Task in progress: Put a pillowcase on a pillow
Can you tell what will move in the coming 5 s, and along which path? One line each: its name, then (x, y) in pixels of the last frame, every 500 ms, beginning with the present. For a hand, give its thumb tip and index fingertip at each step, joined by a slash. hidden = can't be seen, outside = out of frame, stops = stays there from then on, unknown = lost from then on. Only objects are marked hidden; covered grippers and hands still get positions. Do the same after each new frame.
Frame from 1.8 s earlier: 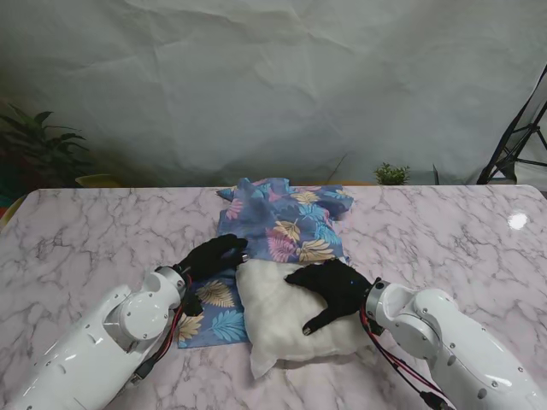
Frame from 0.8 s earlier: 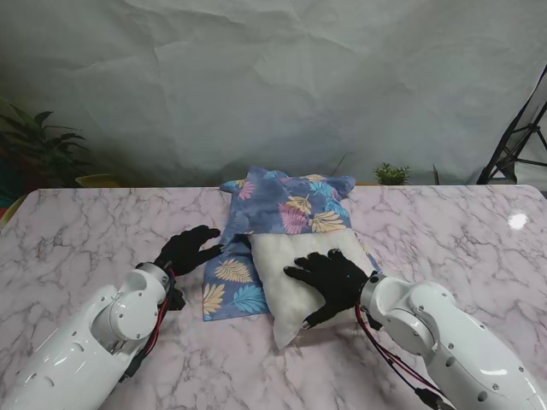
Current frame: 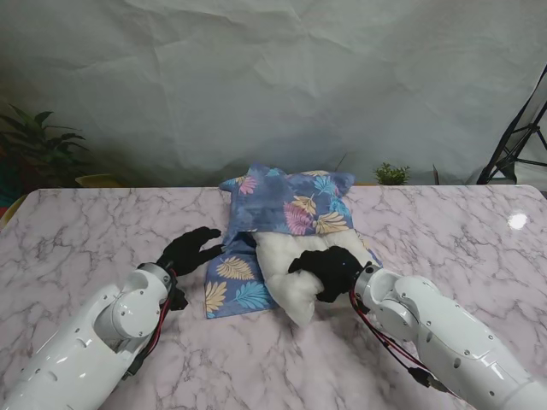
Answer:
white pillow: (306, 248) (309, 243) (309, 247) (304, 247) (301, 245) (298, 243) (295, 239) (285, 232) (275, 229) (276, 236) (260, 227)
blue leaf-print pillowcase: (290, 243) (295, 249) (296, 255) (293, 255) (290, 255) (288, 255) (292, 258) (292, 257) (289, 258) (288, 260) (278, 255)
left hand: (224, 248)/(220, 232) (219, 260)/(211, 240) (228, 239)/(219, 228) (242, 260)/(232, 245) (242, 254)/(232, 239) (241, 251)/(230, 238) (247, 263)/(238, 249) (252, 266)/(247, 250) (261, 273)/(254, 256) (258, 274)/(250, 258) (274, 271)/(261, 254)
right hand: (317, 298)/(289, 271) (327, 289)/(305, 264) (323, 284)/(302, 256) (317, 280)/(297, 253) (311, 277)/(291, 249) (305, 274)/(288, 244) (298, 266)/(282, 236) (292, 256)/(275, 229) (291, 247)/(272, 224) (286, 260)/(264, 241) (283, 242)/(263, 220)

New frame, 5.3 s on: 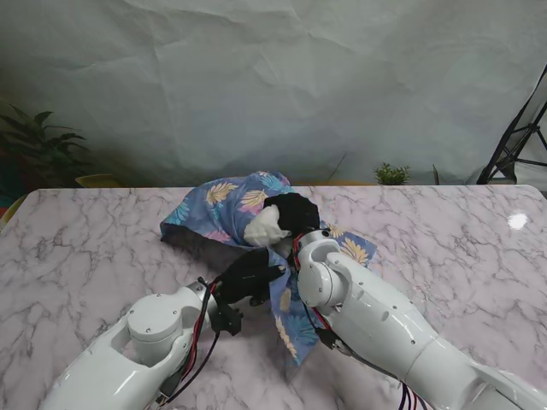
white pillow: (249, 220) (253, 218) (265, 226) (269, 227) (265, 225) (250, 226) (234, 231) (232, 237) (242, 236) (245, 236) (247, 236)
blue leaf-print pillowcase: (272, 251) (275, 246) (277, 246) (277, 246) (277, 246) (265, 247) (251, 250) (249, 256) (263, 263) stops
left hand: (285, 269)/(268, 252) (278, 262)/(262, 247) (264, 271)/(248, 256) (258, 274)/(243, 259) (262, 276)/(247, 262) (274, 278)/(259, 262) (289, 289)/(274, 272) (286, 299)/(290, 296) (255, 273)/(283, 286) (251, 272)/(274, 264) (251, 276)/(268, 245)
right hand: (282, 229)/(264, 205) (275, 240)/(261, 214) (275, 269)/(259, 225) (291, 285)/(274, 230) (299, 271)/(287, 230) (291, 250)/(280, 223) (284, 242)/(273, 216) (285, 248)/(273, 221) (292, 260)/(280, 232) stops

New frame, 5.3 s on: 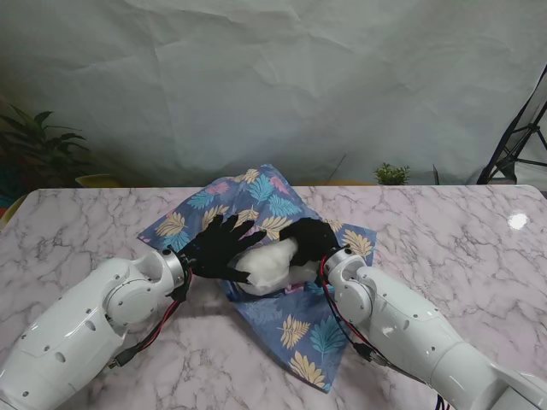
left hand: (250, 278)/(265, 233) (252, 275)/(264, 238) (254, 272)/(262, 243) (256, 268)/(261, 248) (258, 264)/(257, 244) (259, 261)/(255, 241) (259, 261)/(254, 240) (260, 260)/(254, 240) (260, 262)/(255, 241) (262, 268)/(260, 246) (265, 274)/(263, 252)
right hand: (291, 263)/(279, 234) (295, 262)/(285, 233) (299, 261)/(292, 232) (303, 261)/(298, 231) (287, 276)/(283, 267) (272, 289)/(270, 298) (266, 288)/(269, 299) (260, 287)/(268, 300) (264, 297)/(275, 302) (277, 299)/(288, 299) (280, 289)/(292, 287)

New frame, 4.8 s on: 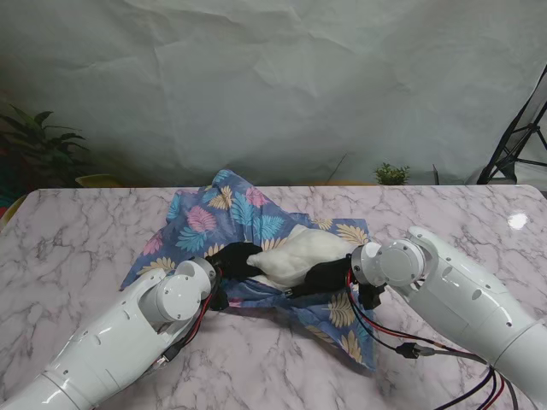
white pillow: (255, 242) (255, 244) (255, 245) (254, 239) (254, 238) (253, 241) (253, 245) (252, 250) (252, 255) (253, 259) (249, 264)
blue leaf-print pillowcase: (261, 263) (262, 261) (264, 259) (265, 255) (264, 254) (263, 257) (264, 261) (264, 267) (266, 273) stops
left hand: (264, 272)/(262, 250) (265, 276)/(265, 255) (268, 278)/(275, 249) (268, 253)/(278, 232) (272, 242)/(280, 232) (281, 251)/(290, 248) (278, 263)/(295, 255) (277, 279)/(291, 263) (283, 294)/(290, 281) (291, 306)/(298, 300) (291, 308)/(298, 304)
right hand: (285, 294)/(296, 290) (272, 280)/(283, 282) (266, 273)/(278, 277) (267, 271)/(280, 274) (269, 272)/(282, 275) (273, 274)/(285, 277) (271, 272)/(283, 276) (272, 270)/(282, 279) (282, 272)/(292, 287) (294, 278)/(309, 296) (299, 282)/(316, 296)

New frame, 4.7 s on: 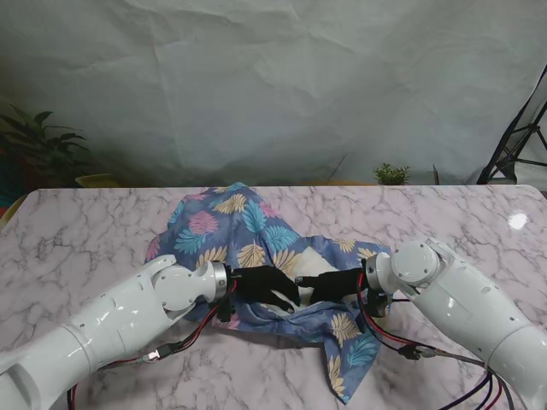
white pillow: (253, 261) (247, 266) (251, 267) (251, 268) (250, 268) (246, 265) (243, 255) stops
blue leaf-print pillowcase: (268, 277) (262, 272) (268, 278) (269, 278) (266, 277) (263, 274) (257, 270) (257, 270) (257, 270) (261, 267) (262, 268)
left hand: (292, 310)/(299, 303) (290, 307)/(297, 305) (289, 310)/(295, 308) (289, 312)/(294, 309) (288, 309)/(296, 300) (286, 295)/(293, 276) (282, 272)/(291, 243) (263, 266)/(279, 263) (277, 303)/(285, 291) (279, 291)/(290, 273) (280, 292)/(292, 271)
right hand: (296, 280)/(311, 300) (302, 284)/(320, 293) (325, 296)/(341, 290) (322, 274)/(337, 269) (285, 237)/(302, 255) (274, 237)/(288, 260) (284, 231)/(297, 260) (287, 231)/(302, 259) (283, 226)/(297, 258) (270, 236)/(283, 260) (268, 226)/(282, 257)

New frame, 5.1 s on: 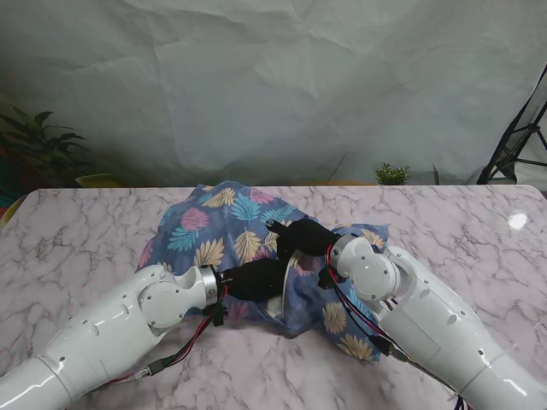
blue leaf-print pillowcase: (262, 268) (262, 269) (262, 269) (260, 263) (257, 264) (255, 264) stops
left hand: (280, 293)/(292, 272) (285, 291)/(297, 274) (285, 288)/(299, 272) (280, 281)/(290, 262) (264, 272)/(272, 260) (258, 271)/(264, 257) (264, 277)/(268, 256) (258, 272)/(265, 257) (262, 273)/(270, 257) (275, 278)/(282, 255) (278, 274)/(283, 251)
right hand: (268, 224)/(282, 256) (275, 216)/(260, 225) (316, 255)/(314, 248) (295, 275)/(291, 265) (285, 271)/(281, 258) (277, 269)/(272, 254) (273, 271)/(268, 255) (273, 273)/(268, 258) (275, 273)/(269, 258) (279, 273)/(271, 257) (279, 270)/(271, 255)

